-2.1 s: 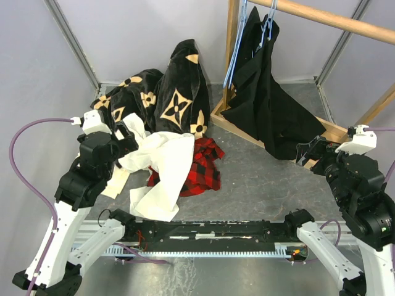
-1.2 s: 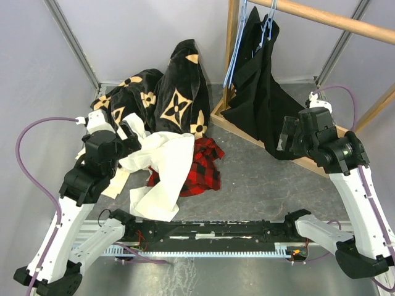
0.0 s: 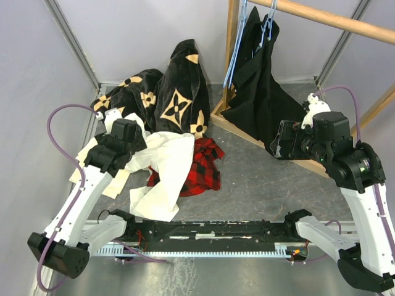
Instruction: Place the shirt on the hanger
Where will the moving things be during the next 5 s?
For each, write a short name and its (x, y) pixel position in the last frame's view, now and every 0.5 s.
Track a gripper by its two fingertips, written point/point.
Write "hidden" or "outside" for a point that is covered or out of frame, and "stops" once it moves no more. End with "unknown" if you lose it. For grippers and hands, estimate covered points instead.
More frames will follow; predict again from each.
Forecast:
black shirt: (269, 102) (269, 102) (269, 102) (270, 102) (271, 102) (280, 102) (299, 108) (302, 111) stops
blue wire hanger: (264, 38) (264, 38) (264, 38) (264, 38) (265, 38) (299, 46) (353, 59) stops
robot's left gripper: (115, 151)/(137, 142) (119, 154)/(139, 146) (115, 150)/(135, 144) (115, 151)/(134, 145) (115, 151)/(134, 144) (115, 150)/(134, 144) (116, 151)/(134, 145) (115, 151)/(134, 145) (116, 151)/(136, 144) (125, 160)/(144, 151) (124, 155)/(143, 145)
robot's right gripper: (273, 146)/(297, 146) (275, 122)/(299, 123) (256, 75)/(280, 77) (254, 55)/(276, 56) (259, 56)/(265, 56) (285, 63)/(286, 64) (339, 87)/(340, 87) (341, 89)/(370, 101) (315, 112)/(349, 106) (267, 135)/(289, 124) (212, 154)/(232, 140)

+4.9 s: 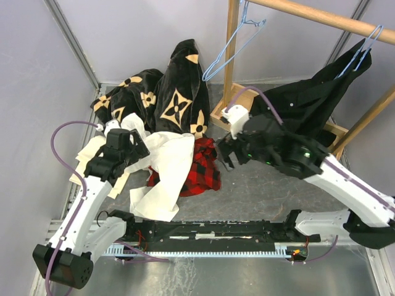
white shirt: (158, 165) (158, 165) (158, 165) (158, 165) (162, 163) (179, 152) (195, 139) (219, 134) (234, 128) (223, 133) (241, 127)
red plaid shirt: (193, 168) (193, 168) (193, 168) (193, 168) (193, 168) (198, 171) (207, 173) stops
robot's left gripper: (125, 159)/(144, 149) (120, 148)/(139, 141) (119, 150)/(138, 143) (119, 150)/(138, 143) (119, 150)/(138, 143) (115, 149)/(134, 142) (114, 149)/(133, 142) (115, 150)/(134, 142) (116, 150)/(135, 142) (116, 150)/(135, 143) (123, 146)/(144, 140)
robot's right gripper: (220, 156)/(238, 140) (198, 146)/(219, 140) (193, 149)/(209, 146) (183, 155)/(197, 154) (191, 144)/(191, 144) (207, 117)/(207, 117) (225, 93)/(225, 93) (263, 82)/(263, 82) (273, 75)/(273, 75) (235, 97)/(235, 97) (268, 62)/(268, 62)

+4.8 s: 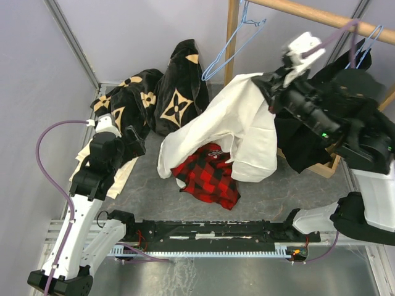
white shirt: (230, 126) (266, 129) (301, 131) (318, 138) (319, 149) (309, 145) (305, 141) (309, 143) (282, 149) (238, 140) (222, 138)
red plaid shirt: (209, 175) (212, 176) (214, 177) (215, 177) (215, 177) (215, 178) (188, 169) (150, 154) (136, 150) stops
robot's left gripper: (121, 148)/(142, 141) (131, 141)/(151, 137) (142, 146)/(161, 143) (171, 156)/(190, 157) (189, 162)/(207, 165) (196, 173)/(209, 174) (183, 166)/(184, 165) (125, 135)/(125, 135) (100, 140)/(115, 130) (98, 140)/(117, 127) (115, 135)/(135, 127)
robot's right gripper: (255, 76)/(255, 76) (316, 26)/(316, 26) outside outside outside (384, 42)/(384, 42) outside outside (313, 59)/(313, 59) (244, 66)/(244, 66) (248, 47)/(248, 47)

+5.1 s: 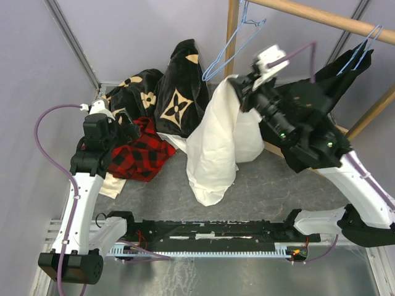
white shirt: (219, 141) (212, 172) (213, 172) (212, 172) (212, 172) (208, 174) (208, 175) (208, 175) (208, 175) (205, 176) (201, 179)
red plaid shirt: (136, 150) (133, 150) (131, 150) (130, 150) (129, 150) (127, 149) stops
robot's left gripper: (117, 136)/(137, 127) (121, 140)/(140, 132) (122, 141)/(141, 133) (126, 141)/(145, 134) (134, 144)/(153, 138) (148, 143)/(167, 140) (163, 148)/(181, 147) (158, 149)/(177, 147) (155, 150)/(175, 149) (149, 149)/(170, 148) (149, 141)/(169, 141)
robot's right gripper: (229, 77)/(229, 77) (185, 156)/(188, 153) (189, 175)/(202, 157) (212, 165)/(230, 151) (205, 179)/(221, 168) (202, 176)/(220, 164) (228, 171)/(247, 161) (239, 173)/(254, 157) (234, 173)/(246, 157) (211, 160)/(214, 156) (194, 158)/(194, 158)

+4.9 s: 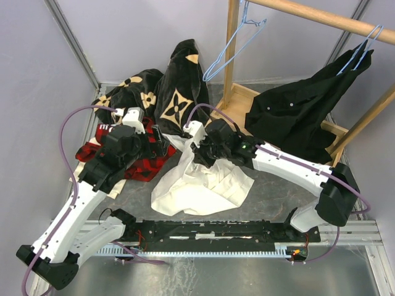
white shirt: (201, 179) (201, 179) (201, 179) (200, 179) (199, 178) (198, 177) (197, 176) (197, 176) (197, 176) (197, 176) (198, 171)
robot's left gripper: (147, 142)/(168, 142) (161, 144)/(179, 147) (173, 156)/(188, 160) (173, 157)/(173, 157) (169, 154)/(169, 154) (167, 155)/(167, 155) (165, 154)/(165, 154) (166, 154)/(166, 154) (165, 154)/(165, 154) (165, 154)/(165, 154) (163, 130)/(163, 130)
robot's right gripper: (195, 161)/(195, 161) (189, 147)/(189, 147) (189, 148)/(189, 148) (188, 150)/(188, 150) (193, 159)/(199, 149) (203, 160)/(211, 149) (210, 163)/(216, 150) (203, 163)/(209, 153) (203, 161)/(211, 153) (208, 150)/(208, 150) (212, 124)/(212, 124)

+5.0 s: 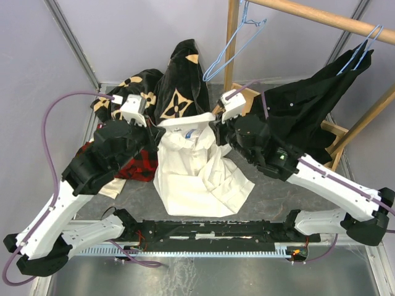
white shirt: (198, 171) (189, 151) (189, 116) (197, 102) (206, 144) (208, 164) (206, 173) (206, 179) stops
robot's left gripper: (163, 129)/(163, 129) (161, 101)/(161, 101) (154, 60)/(154, 60) (152, 34)/(152, 34) (171, 92)/(171, 92) (180, 153)/(180, 153) (185, 162)/(185, 162) (172, 160)/(188, 161) (157, 150)/(175, 150) (148, 150)/(170, 149) (150, 152)/(172, 151)
robot's right gripper: (212, 122)/(212, 122) (217, 94)/(217, 94) (224, 53)/(224, 53) (228, 30)/(228, 30) (233, 88)/(233, 88) (226, 151)/(226, 151) (228, 156)/(228, 156) (226, 163)/(239, 158) (229, 164)/(249, 157) (235, 142)/(257, 137) (219, 99)/(245, 96)

